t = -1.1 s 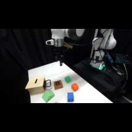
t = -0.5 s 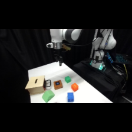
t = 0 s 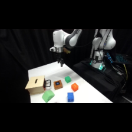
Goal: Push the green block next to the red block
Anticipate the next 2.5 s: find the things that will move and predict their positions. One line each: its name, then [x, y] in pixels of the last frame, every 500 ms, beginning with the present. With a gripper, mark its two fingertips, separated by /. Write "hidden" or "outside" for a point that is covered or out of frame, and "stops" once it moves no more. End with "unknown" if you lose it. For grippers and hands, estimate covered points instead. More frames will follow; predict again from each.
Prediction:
green cube block: [68, 79] [68, 79] [68, 79] [69, 80] [72, 84] [72, 84]
red-orange cube block: [75, 87] [75, 87] [75, 87] [75, 87] [76, 89] [77, 89]
black robot gripper: [58, 63]/[62, 66] [61, 68]/[64, 71] [62, 72]/[65, 75] [63, 74]/[67, 78] [64, 78]/[70, 82] [64, 77]/[70, 81]

